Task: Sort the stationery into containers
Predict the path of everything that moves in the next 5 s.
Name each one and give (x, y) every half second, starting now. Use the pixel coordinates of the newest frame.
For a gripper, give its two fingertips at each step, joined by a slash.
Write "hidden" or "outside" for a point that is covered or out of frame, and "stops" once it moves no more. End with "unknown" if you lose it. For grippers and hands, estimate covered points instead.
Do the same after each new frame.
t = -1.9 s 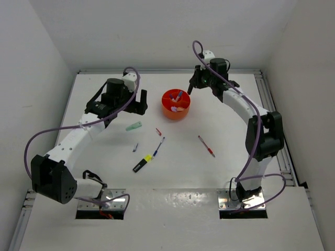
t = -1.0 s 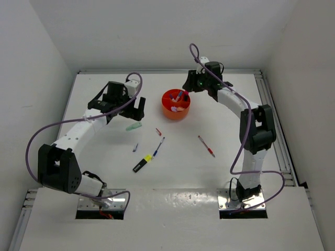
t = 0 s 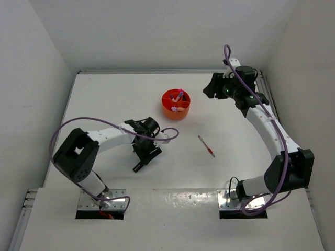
black highlighter with yellow cap: (142, 164) (141, 159) (149, 144) (163, 115) (164, 116) (172, 109) (192, 86) (191, 88) (187, 93) (185, 96) (184, 96)
robot's left gripper: (141, 155)/(147, 164) (140, 158)/(143, 163) (150, 138)/(153, 143) (164, 113)/(168, 116) (166, 112)/(169, 116) (156, 105)/(171, 116) (133, 97)/(150, 105) (125, 106)/(140, 112) (123, 113)/(137, 119) (128, 120)/(135, 125) (130, 122)/(137, 127)
robot's right gripper: (205, 90)/(213, 89) (206, 90)/(215, 89) (196, 98)/(202, 96) (173, 100)/(182, 100) (165, 107)/(171, 106) (171, 102)/(172, 101) (195, 77)/(197, 77) (191, 82)/(193, 82) (184, 89)/(191, 87) (187, 86)/(196, 84) (198, 85)/(207, 84)

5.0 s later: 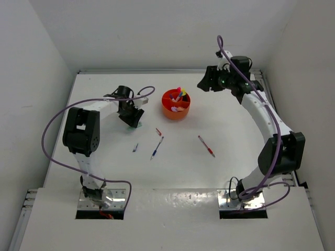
small translucent green stationery case: (134, 126) (135, 126) (155, 91) (164, 91) (165, 95) (165, 101) (167, 100) (167, 103) (167, 106) stops
robot's left gripper: (130, 122)/(137, 127) (135, 124)/(138, 126) (153, 87)/(156, 90) (165, 88)/(168, 89) (165, 91)/(167, 91) (165, 99)/(167, 99) (166, 97)/(169, 97) (164, 99)/(170, 99) (155, 81)/(162, 83) (141, 116)/(141, 124) (157, 135)/(154, 140)
robot's right gripper: (198, 85)/(207, 84) (202, 90)/(210, 89) (203, 94)/(211, 94) (204, 94)/(212, 94) (204, 95)/(212, 95) (204, 95)/(212, 95) (204, 96)/(212, 96) (204, 97)/(212, 97) (207, 114)/(213, 112) (210, 133)/(215, 130) (214, 129)/(220, 127)

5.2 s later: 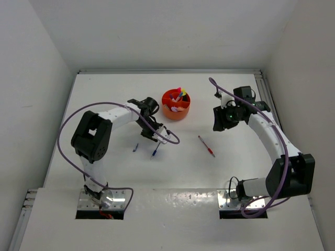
red pen cap: hidden hidden hidden hidden hidden (168, 95) (172, 93) (175, 92) hidden hidden (196, 92)
robot's left gripper: (158, 136)/(155, 141) (160, 132)/(157, 136) (161, 130)/(159, 132) (159, 134)/(157, 135) (165, 105)/(165, 107) (165, 93)/(166, 95) (169, 94)/(170, 96) (175, 92)/(176, 93) (177, 91)/(179, 92) (179, 90)/(180, 90) (169, 81)/(180, 91)
robot's right gripper: (214, 129)/(220, 127) (215, 129)/(221, 126) (214, 128)/(220, 126) (211, 119)/(218, 116) (203, 94)/(212, 93) (192, 90)/(200, 91) (184, 84)/(191, 87) (172, 84)/(180, 85) (174, 85)/(178, 85) (176, 84)/(177, 84) (196, 84)/(197, 84)

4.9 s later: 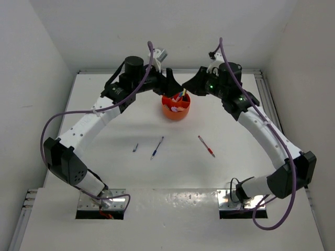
red pen cap: (184, 91) (219, 99) (236, 109) (237, 112) (239, 112) (239, 112) (238, 111) (236, 110) (233, 109) stops
red pen: (207, 146) (207, 146) (207, 146) (207, 146) (207, 146) hidden (200, 149) (186, 153) stops
robot's left gripper: (172, 83)/(183, 88) (189, 121)/(187, 130) (202, 146)/(198, 151) (208, 142)/(203, 148) (205, 144)/(201, 148) (198, 148)/(195, 151) (197, 148)/(197, 149) (178, 152)/(177, 154) (179, 153)/(178, 160) (186, 154)/(185, 159) (191, 155)/(190, 159)
robot's right gripper: (184, 84)/(185, 84) (222, 93)/(223, 94) (236, 104)/(237, 104) (237, 107)/(238, 107) (239, 106)/(240, 107) (238, 106)/(239, 107) (238, 105)/(239, 106) (235, 104)/(236, 105) stops

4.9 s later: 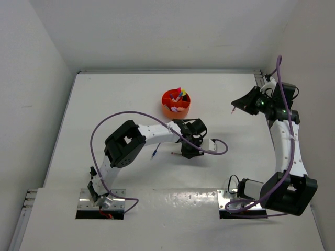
red pen cap: (233, 109) (233, 109) (215, 103) (200, 103) (199, 99) (201, 97) (197, 99) (196, 99) (196, 100) (196, 98) (196, 95)
red pen: (185, 155) (184, 155) (183, 140) (184, 132) (186, 119) (185, 116) (186, 115) (186, 116) (186, 115) (189, 111) (190, 108)
robot's left gripper: (190, 155)/(190, 159) (191, 155)/(190, 157) (186, 133)/(186, 135) (189, 126)/(189, 127) (191, 108)/(191, 108) (188, 111)/(189, 111) (190, 109)/(191, 110) (191, 110)/(192, 111) (191, 109)/(192, 109) (193, 103)/(194, 104) (194, 100)/(195, 100)
robot's right gripper: (233, 103)/(234, 103) (232, 103)/(233, 104) (215, 94)/(216, 94) (196, 96)/(196, 95) (197, 89)/(198, 89) (199, 89)/(200, 89) (196, 91)/(197, 91) (194, 91)/(195, 91) (194, 92)/(195, 92) (194, 90)/(195, 91) (194, 87)/(196, 88)

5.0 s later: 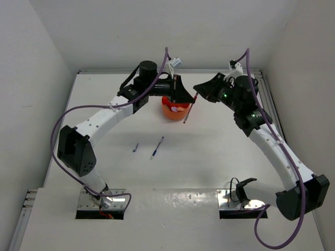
red pen cap: (196, 95) (196, 94) (196, 94) (195, 95) (190, 105) (192, 102) (194, 92) (195, 88) (194, 88) (193, 89) (192, 92)
red pen: (191, 108) (191, 107) (191, 106) (191, 108) (189, 120) (191, 116) (192, 106) (192, 102) (191, 101) (189, 102) (190, 106)
robot's left gripper: (194, 99)/(195, 100) (194, 98)/(195, 98) (194, 97)/(194, 97) (193, 97)/(194, 97) (182, 83)/(190, 86) (181, 101)/(187, 103) (190, 101)/(194, 105) (196, 105)/(198, 106) (195, 105)/(196, 105) (193, 106)/(194, 106) (181, 91)/(189, 94)
robot's right gripper: (194, 87)/(195, 87) (194, 86)/(195, 86) (193, 85)/(194, 85) (192, 86)/(193, 87) (187, 97)/(188, 97) (191, 89)/(192, 89) (193, 80)/(194, 81) (193, 79)/(194, 80) (193, 79)/(194, 79) (190, 81)/(191, 81) (192, 78)/(193, 78)

